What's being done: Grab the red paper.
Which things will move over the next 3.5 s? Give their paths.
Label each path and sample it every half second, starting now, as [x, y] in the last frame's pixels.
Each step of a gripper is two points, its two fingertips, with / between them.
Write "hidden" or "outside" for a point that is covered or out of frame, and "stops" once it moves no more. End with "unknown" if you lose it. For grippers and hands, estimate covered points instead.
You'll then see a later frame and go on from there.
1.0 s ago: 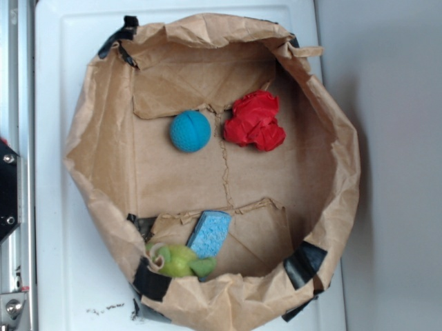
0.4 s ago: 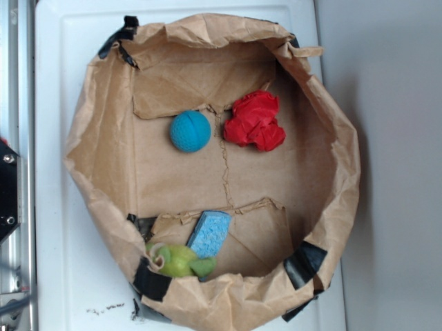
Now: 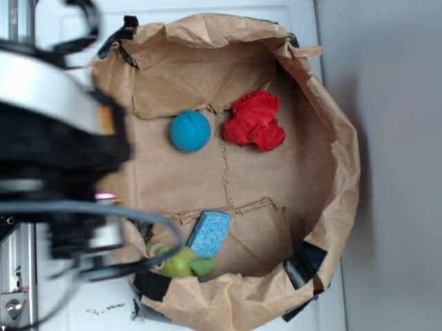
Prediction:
robot's right gripper: [102, 150]/[108, 248] [182, 168]/[188, 254] [182, 168]/[188, 254] [200, 127]/[215, 205] [232, 116]/[251, 181] [261, 118]/[280, 180] [272, 135]/[291, 187] [279, 149]/[296, 194]

